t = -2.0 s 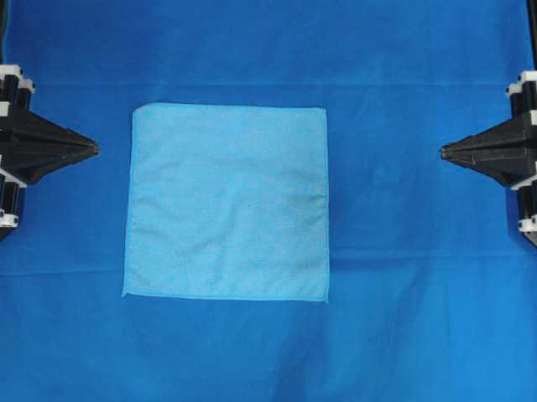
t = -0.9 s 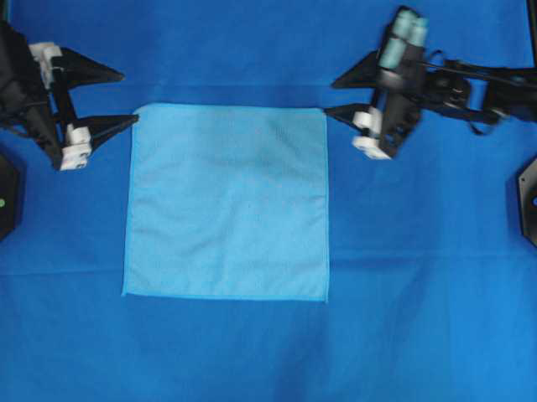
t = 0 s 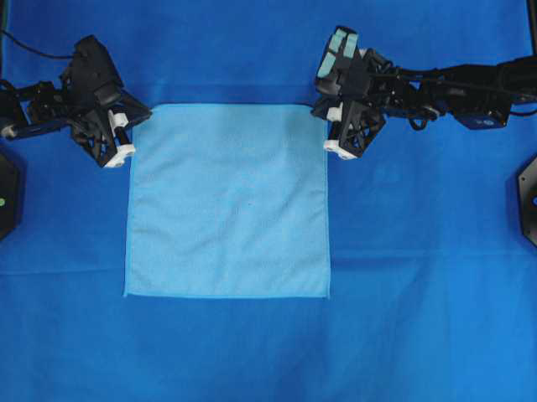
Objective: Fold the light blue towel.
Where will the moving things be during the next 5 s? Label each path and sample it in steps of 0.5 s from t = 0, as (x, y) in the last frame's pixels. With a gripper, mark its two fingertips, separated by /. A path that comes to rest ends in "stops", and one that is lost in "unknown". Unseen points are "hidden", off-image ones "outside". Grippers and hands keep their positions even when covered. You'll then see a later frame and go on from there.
light blue towel: (228, 201) (228, 202) (229, 196) (229, 215) (227, 240) (227, 246) (227, 246) (227, 246) (227, 246) (227, 245) (231, 244)
robot's left gripper: (149, 109)/(152, 116) (150, 112)/(152, 118) (146, 103)/(148, 110) (144, 164)/(144, 171) (133, 244)/(132, 251) (136, 272)/(135, 280) (142, 257)/(132, 298) (148, 207)/(145, 246) (145, 175)/(149, 209) (144, 193)/(145, 199) (147, 193)/(148, 200)
robot's right gripper: (311, 116)/(316, 101) (311, 116)/(315, 103) (310, 107)/(315, 93) (307, 158)/(310, 143) (315, 240)/(316, 224) (313, 269)/(315, 253) (311, 288)/(315, 238) (305, 249)/(310, 200) (307, 218)/(317, 174) (311, 214)/(314, 199) (315, 218)/(318, 204)

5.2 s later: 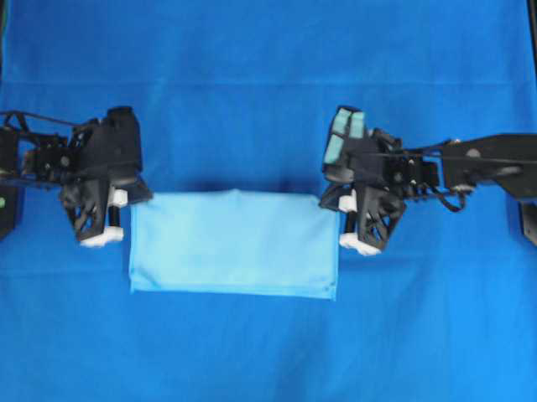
light blue towel: (234, 243) (253, 216) (273, 190) (289, 176) (305, 165) (347, 166) (379, 166) (345, 166) (328, 169) (317, 181) (308, 191)
robot's left gripper: (150, 192)/(151, 199) (150, 192)/(150, 200) (177, 210)/(177, 218) (253, 237)/(252, 246) (324, 250)/(323, 258) (389, 257)/(388, 266) (404, 260)/(403, 268) (319, 249)/(318, 257) (301, 250)/(301, 258) (297, 248)/(292, 303) (270, 237)/(262, 296)
robot's right gripper: (321, 212)/(325, 197) (333, 204)/(337, 187) (335, 148)/(341, 133) (329, 67)/(337, 52) (297, 44)/(305, 29) (352, 44)/(362, 29) (377, 60)/(386, 46) (310, 64)/(317, 50) (296, 69)/(303, 55) (288, 81)/(308, 39) (306, 82)/(327, 35)

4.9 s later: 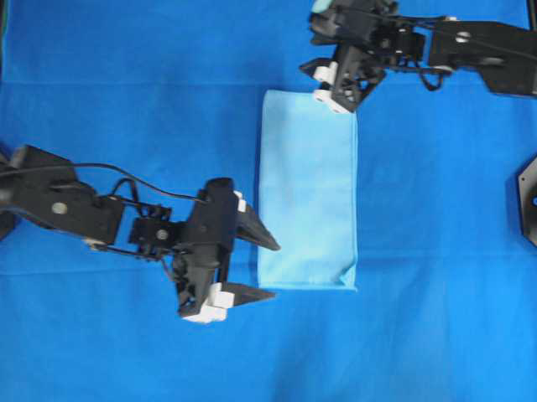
light blue towel: (308, 191) (308, 191) (308, 191) (308, 191) (308, 191) (308, 190) (306, 188) (306, 180) (306, 181) (305, 190) (305, 199)
robot's left gripper: (281, 242)/(274, 299) (234, 199)/(227, 258) (187, 164)/(181, 223) (193, 145)/(191, 203) (250, 83)/(261, 135) (265, 62)/(281, 104) (274, 85)/(277, 95) (269, 92)/(271, 99) (268, 60)/(270, 68) (276, 68)/(278, 77) (269, 155)/(269, 164)
robot's right gripper: (294, 76)/(314, 31) (357, 121)/(372, 68) (410, 166)/(416, 113) (409, 167)/(416, 114) (385, 117)/(402, 73) (338, 110)/(355, 71) (341, 106)/(348, 91) (340, 104)/(346, 90) (343, 79)/(350, 65) (351, 84)/(358, 68) (360, 158)/(364, 141)

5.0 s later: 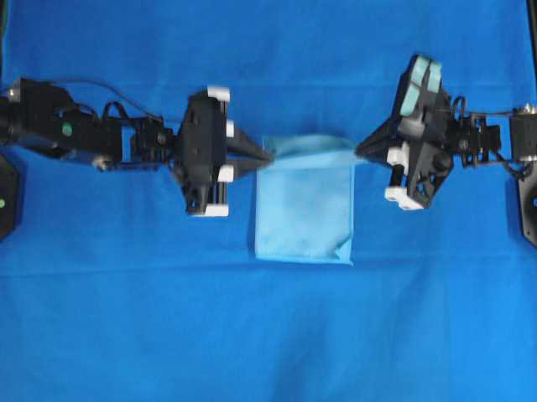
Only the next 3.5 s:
light blue towel: (305, 199) (305, 209) stops
robot's left gripper: (269, 155)/(268, 164) (260, 218)/(259, 226) (260, 234)/(258, 243) (265, 214)/(256, 262) (236, 200)/(226, 249) (148, 160)/(140, 213) (88, 143)/(83, 192) (86, 143)/(82, 192)
robot's right gripper: (360, 158)/(364, 142) (354, 214)/(358, 198) (349, 228)/(352, 212) (343, 263)/(349, 218) (365, 243)/(370, 191) (434, 202)/(436, 145) (450, 188)/(454, 137) (448, 187)/(452, 136)

